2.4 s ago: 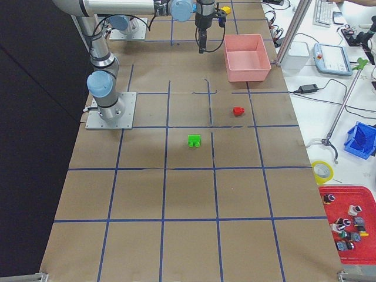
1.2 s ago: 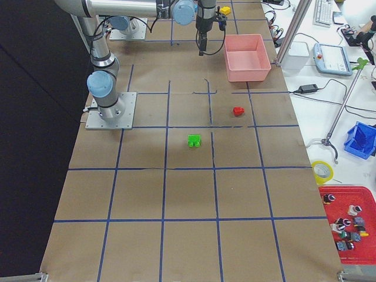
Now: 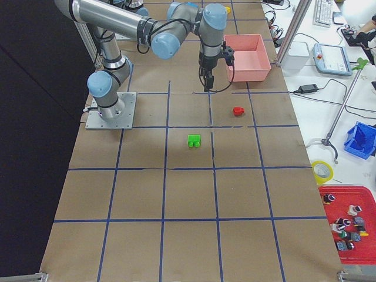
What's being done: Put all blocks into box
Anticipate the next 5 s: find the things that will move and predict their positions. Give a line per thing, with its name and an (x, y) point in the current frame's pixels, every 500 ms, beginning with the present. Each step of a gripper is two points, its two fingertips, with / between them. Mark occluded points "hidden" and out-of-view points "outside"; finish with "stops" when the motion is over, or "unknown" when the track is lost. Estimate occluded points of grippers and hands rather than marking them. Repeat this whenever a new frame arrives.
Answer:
green block: (194, 140) (194, 140) (194, 140) (194, 140) (194, 140) (194, 140) (194, 140) (195, 140) (198, 139) (207, 121) (218, 94)
robot's left gripper: outside outside outside outside outside/(187, 4) (197, 5)/(190, 9) (197, 7)/(190, 11) (196, 8)/(191, 11) (197, 6)/(193, 9) outside outside
robot's right gripper: (203, 75)/(207, 89) (203, 102)/(205, 117) (200, 114)/(200, 129) (199, 126)/(198, 141) (199, 132)/(198, 146) (197, 134)/(196, 148) (194, 133)/(193, 147) (194, 134)/(193, 147) (195, 137)/(195, 146) (206, 129)/(207, 138) (223, 99)/(224, 108)

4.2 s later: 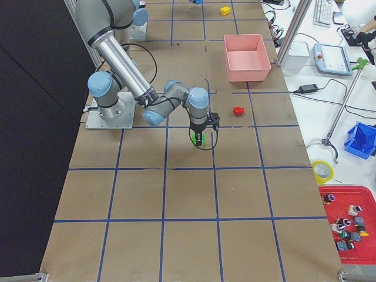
green block: (199, 139) (210, 112) (222, 85) (233, 62) (241, 50) (242, 56) (240, 70) (240, 70) hidden hidden hidden
blue block: (196, 1) hidden hidden hidden hidden hidden hidden hidden hidden (239, 51) (239, 51)
robot's left gripper: (199, 2)/(194, 5) outside outside outside outside (242, 8)/(244, 12) (242, 19)/(245, 24) (241, 32)/(244, 36) (241, 38)/(244, 43) (245, 30)/(250, 38) (246, 7)/(250, 14)
robot's right gripper: (197, 136)/(197, 146) (212, 120)/(213, 130) (226, 88)/(227, 97) (232, 59)/(232, 67) (241, 44)/(241, 53) (244, 40)/(244, 52) (248, 44)/(249, 57) (255, 64)/(258, 77) (248, 86)/(251, 98) (244, 98)/(247, 109) (239, 103)/(242, 115)

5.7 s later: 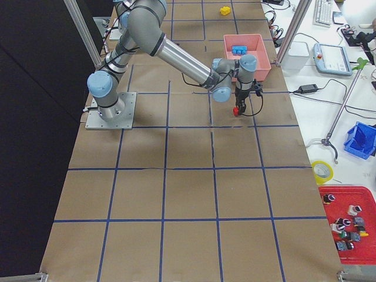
red block: (239, 111) (239, 110) (242, 101) (251, 72) (259, 43) (258, 42) (255, 46) (253, 49) stops
yellow block: (225, 11) (225, 11) (225, 11) (225, 11) (225, 11) (225, 10) (225, 9) (228, 8) (235, 7) (241, 6) (247, 12)
robot's left gripper: outside outside outside (222, 0)/(231, 4) (222, 7)/(231, 10) (220, 10)/(228, 14) (221, 11)/(227, 13) (225, 2)/(230, 5) outside outside/(242, 3) (246, 19)/(248, 24)
robot's right gripper: (238, 104)/(240, 115) (239, 108)/(240, 112) (245, 90)/(247, 95) (255, 51)/(256, 56) (260, 38)/(261, 43) (256, 39)/(258, 47) (248, 39)/(251, 52) (245, 50)/(248, 63) (230, 48)/(235, 59) (204, 46)/(207, 58) (193, 47)/(195, 59)

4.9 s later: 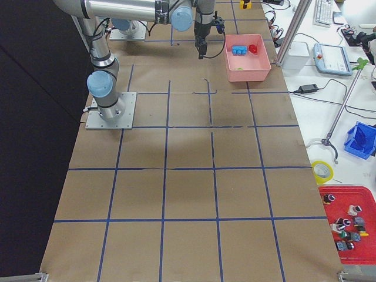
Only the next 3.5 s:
yellow block: (246, 5) (249, 32) (250, 41) (252, 48) (253, 56) stops
robot's left gripper: (245, 13)/(247, 18) (247, 34)/(248, 39) (250, 36)/(252, 43) (248, 11)/(251, 19) outside outside outside outside
robot's right gripper: (194, 48)/(197, 59) (193, 46)/(195, 57) (193, 37)/(196, 49) (192, 34)/(194, 46) (187, 37)/(189, 49) (185, 39)/(187, 51) stops

